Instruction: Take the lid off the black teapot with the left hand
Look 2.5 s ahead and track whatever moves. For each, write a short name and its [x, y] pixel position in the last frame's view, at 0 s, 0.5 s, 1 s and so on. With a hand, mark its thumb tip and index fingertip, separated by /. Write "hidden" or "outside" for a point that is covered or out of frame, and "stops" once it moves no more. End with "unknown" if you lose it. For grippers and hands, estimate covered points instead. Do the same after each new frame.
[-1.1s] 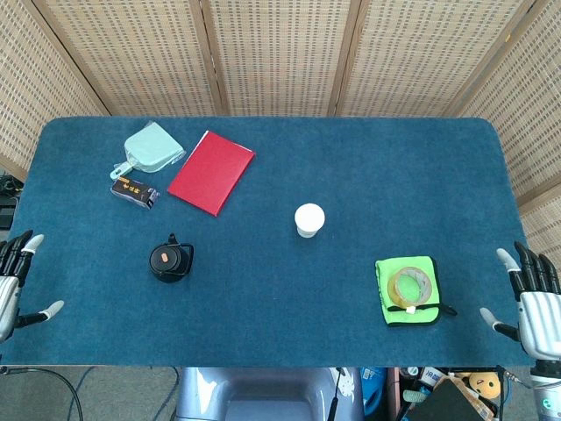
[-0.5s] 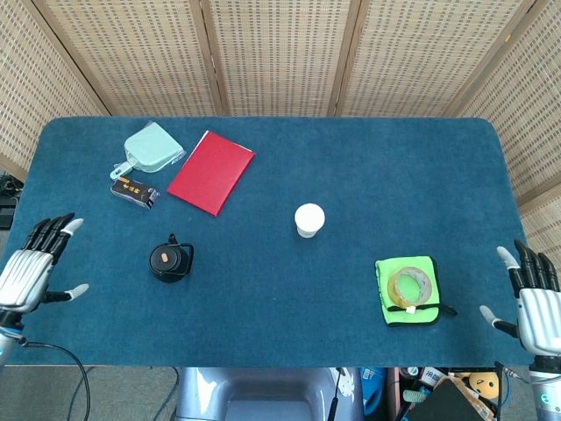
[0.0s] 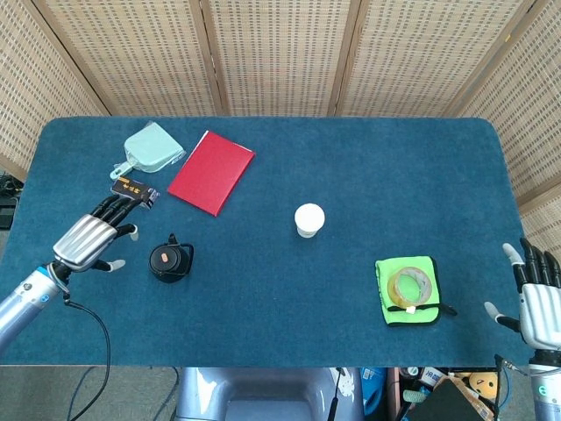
black teapot lid: [165, 258] [165, 258] [165, 258] [164, 254] [163, 248] [140, 239]
left robot hand: [124, 262]/[135, 238] [148, 261]/[158, 248] [159, 259]/[167, 251] [162, 256]/[168, 249] [161, 250]/[166, 243] [139, 241]/[143, 234]

